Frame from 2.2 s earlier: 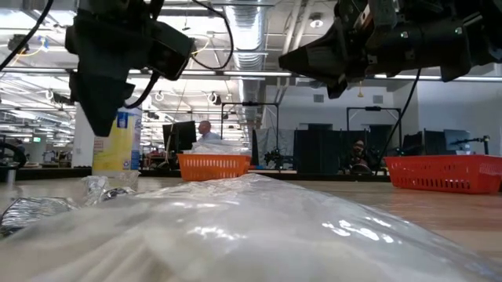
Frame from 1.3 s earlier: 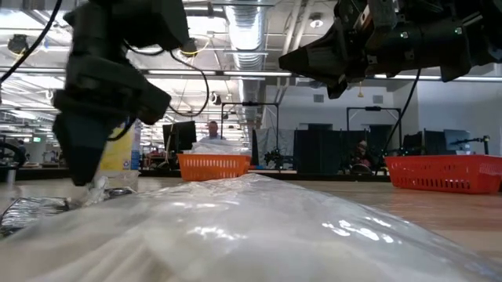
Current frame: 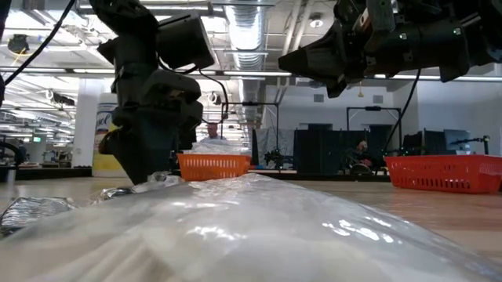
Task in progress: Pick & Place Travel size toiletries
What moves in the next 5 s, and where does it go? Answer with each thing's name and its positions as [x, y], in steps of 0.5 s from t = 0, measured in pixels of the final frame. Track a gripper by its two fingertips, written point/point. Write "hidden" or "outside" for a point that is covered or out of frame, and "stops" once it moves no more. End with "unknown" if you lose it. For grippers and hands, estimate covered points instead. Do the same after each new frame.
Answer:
clear bag with blue and white toiletries: [152, 185] [130, 185] [119, 181] [125, 128] [75, 58] [26, 29] [2, 9] hidden hidden hidden hidden
robot's left gripper: [145, 198]/[160, 188] [139, 189]/[144, 188] [115, 187]/[113, 188] [125, 144]/[125, 144] [57, 52]/[57, 52] outside outside outside outside outside outside

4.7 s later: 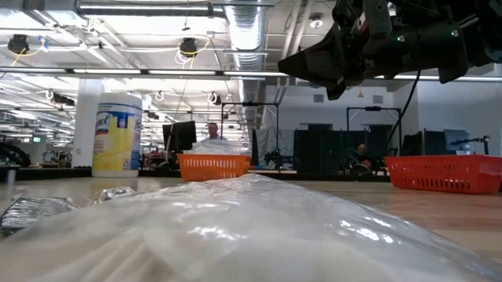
plastic-wrapped black comb: [37, 215] [37, 215] [37, 215] [37, 215] [37, 215] [37, 215] [37, 215] [43, 214] [103, 205] [141, 199] [141, 199]
robot's left gripper: outside outside outside [115, 23]/[104, 11] [144, 46]/[138, 40] [96, 89]/[96, 89] [89, 163]/[89, 163] [85, 186]/[85, 185] [155, 203]/[155, 203] [146, 154]/[146, 153] [216, 202]/[216, 202]
robot's right gripper: [278, 68]/[278, 68] [278, 67]/[278, 67] [277, 68]/[277, 68] [287, 53]/[287, 53] [272, 93]/[272, 93] [345, 165]/[345, 165] [324, 169]/[324, 169] [406, 25]/[406, 25] [333, 87]/[333, 87] [330, 91]/[330, 91] [312, 115]/[312, 115]

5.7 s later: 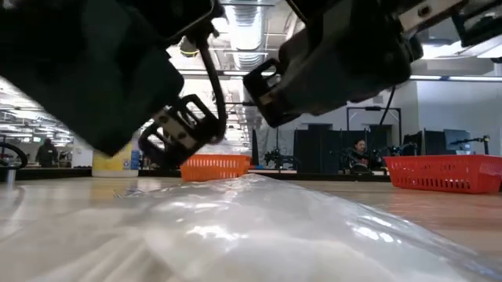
clear bag of cotton swabs: [239, 235] [247, 228] [273, 191] [246, 193] [246, 193] [244, 193] [236, 193] [227, 192] [214, 191] [194, 193] [185, 191]
plastic-wrapped black comb: [141, 199] [141, 199] [141, 199] [141, 199] [141, 199] [141, 199] [144, 199] [150, 199] [152, 199] [153, 199] hidden
robot's left gripper: [120, 133]/[120, 133] [199, 222]/[199, 221] [239, 200]/[239, 200] [196, 92]/[196, 92] [178, 94]/[174, 86] [193, 158]/[198, 122] [177, 159]/[184, 119] [181, 189]/[190, 153] [186, 187]/[195, 151] [176, 109]/[163, 60] [151, 77]/[127, 73]
robot's right gripper: [287, 107]/[287, 107] [382, 43]/[382, 43] [336, 123]/[336, 123] [286, 101]/[286, 101] [283, 92]/[283, 92] [319, 128]/[319, 128] [317, 197]/[317, 197] [312, 184]/[312, 184] [287, 220]/[287, 220] [284, 234]/[284, 234] [264, 222]/[264, 222]

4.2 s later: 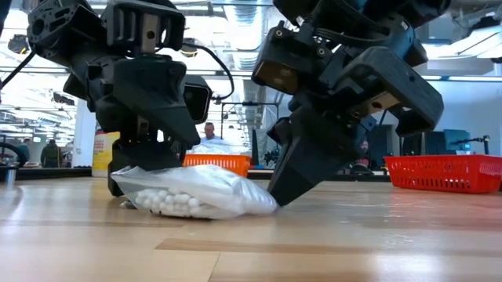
clear bag of cotton swabs: [195, 193] [194, 193] [179, 190] [166, 188] [166, 190] [171, 180] [174, 159] [187, 102] [209, 99] [231, 96] [241, 110]
robot's left gripper: [187, 187]/[195, 151] [172, 28]/outside [132, 119]/[96, 121] [129, 134]/[90, 136] [127, 181]/[91, 193] [153, 175]/[130, 187] [143, 186]/[143, 186] [151, 90]/[151, 90] [198, 25]/[198, 25] [229, 70]/[229, 70] [238, 112]/[238, 112]
robot's right gripper: [283, 233]/[283, 233] [283, 234]/[283, 234] [253, 215]/[253, 215] [234, 201]/[234, 201] [214, 190]/[214, 190] [211, 195]/[211, 195] [214, 198]/[214, 198] [232, 164]/[232, 164] [276, 149]/[276, 149] [255, 134]/[255, 134] [254, 133]/[254, 133]

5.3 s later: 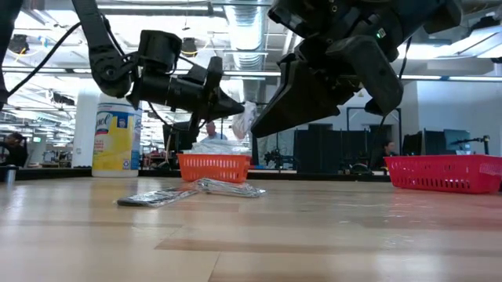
clear bag of cotton swabs: [245, 121] [240, 136] [234, 151] [231, 149] stops
robot's left gripper: [243, 108]/[243, 108] [241, 129]/[241, 129] [240, 145]/[240, 144] [236, 125]/[242, 118] [233, 130]/[233, 130] [236, 131]/[236, 131] [231, 159]/[231, 159] [235, 155]/[236, 155] [228, 103]/[228, 103] [196, 75]/[196, 75] [190, 56]/[190, 56]
robot's right gripper: [254, 134]/[254, 134] [254, 134]/[254, 134] [255, 142]/[255, 142] [254, 143]/[254, 143] [252, 140]/[252, 140] [252, 141]/[252, 141] [251, 140]/[251, 140] [253, 142]/[253, 142] [253, 141]/[253, 141] [216, 92]/[216, 92] [193, 99]/[193, 99]

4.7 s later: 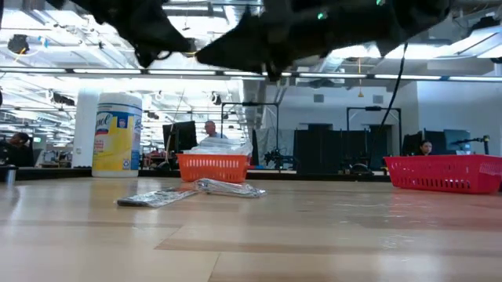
small shiny wrapped toiletry: [230, 189] [230, 189] [230, 189] [230, 189] [230, 189] [230, 189] [226, 188] [209, 152] [198, 97] hidden hidden
robot's left gripper: [190, 49]/[190, 49] [193, 75]/[193, 75] [192, 100]/[192, 100] [212, 120]/[205, 118] [222, 150]/[211, 149] [231, 176]/[219, 179] [225, 195]/[220, 196] [217, 151]/[217, 152] [205, 94]/[205, 93] [205, 55]/[204, 52] outside
robot's right gripper: [201, 62]/[201, 62] [198, 115]/[198, 115] [205, 94]/[205, 94] [202, 87]/[203, 88] [199, 53]/[206, 60] [195, 50]/[208, 63] [196, 50]/[208, 62] [196, 54]/[208, 64] [195, 50]/[206, 61] [195, 47]/[205, 58] outside

